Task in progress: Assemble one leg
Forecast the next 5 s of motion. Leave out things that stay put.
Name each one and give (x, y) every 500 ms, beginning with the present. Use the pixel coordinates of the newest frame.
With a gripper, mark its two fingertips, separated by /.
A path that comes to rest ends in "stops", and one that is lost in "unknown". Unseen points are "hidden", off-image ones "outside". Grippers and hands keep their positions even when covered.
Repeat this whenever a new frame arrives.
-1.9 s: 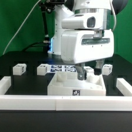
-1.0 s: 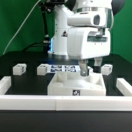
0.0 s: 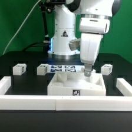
white square tabletop: (77, 85) (77, 85) (77, 85) (77, 85) (77, 85) (78, 86) (79, 87) (85, 87) (94, 89) (97, 90) (98, 90)
gripper: (88, 76)/(90, 71) (86, 75)/(85, 70) (85, 73)/(84, 68) (85, 79)/(84, 73) (86, 81)/(85, 75) (85, 80)/(85, 78) (85, 79)/(85, 79) (86, 79)/(86, 79) (94, 82)/(94, 82) (98, 83)/(98, 82) (100, 86)/(96, 80)

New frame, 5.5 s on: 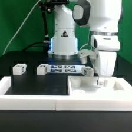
gripper: (100, 86)/(96, 79) (98, 64)/(96, 61) (96, 62)/(98, 60) (87, 63)/(101, 61) (87, 64)/(104, 63) (89, 63)/(106, 63) (91, 64)/(107, 64) (90, 64)/(107, 65) (95, 61)/(112, 62) (94, 63)/(111, 64) (96, 68)/(112, 70)

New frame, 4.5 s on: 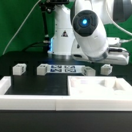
white table leg with tags: (107, 70) (107, 70) (105, 69) (103, 69) (101, 61) (100, 52) (97, 54) (100, 54) (103, 56) (107, 57) (111, 57)
gripper: (94, 63)/(111, 64) (96, 68)/(112, 70) (96, 68)/(111, 70) (99, 69)/(107, 70) (97, 63)/(105, 64) (97, 51)/(105, 51) (94, 55)/(102, 54) (96, 51)/(104, 50) (97, 51)/(106, 51) (100, 54)/(109, 53) (108, 54)/(117, 53)

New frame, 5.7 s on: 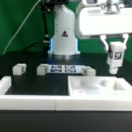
white table leg with tags: (116, 57) (119, 65) (122, 73) (123, 76) (123, 80) stops
gripper: (110, 52)/(120, 51) (115, 59)/(125, 58) (116, 69)/(126, 68) (117, 73)/(127, 72) (117, 75)/(127, 75) (111, 76)/outside (110, 74)/outside (111, 74)/outside (113, 73)/outside (117, 72)/(131, 70) (119, 72)/(129, 70)

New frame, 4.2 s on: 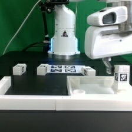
gripper: (113, 73)/outside (119, 72)/(129, 70) (118, 72)/(130, 71) (116, 73)/(128, 73) (117, 72)/(125, 74) (115, 70)/(131, 74) (113, 71)/outside (113, 74)/outside (117, 74)/(131, 73) (116, 74)/(128, 74) (116, 74)/(127, 76)

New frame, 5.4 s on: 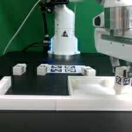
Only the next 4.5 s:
gripper: (119, 74)/(126, 77) (120, 73)/(124, 77) (115, 72)/(131, 78) (114, 72)/outside (115, 75)/outside (113, 75)/outside (117, 75)/(128, 75) (119, 74)/(128, 77) (121, 74)/(126, 78) (124, 74)/(125, 78)

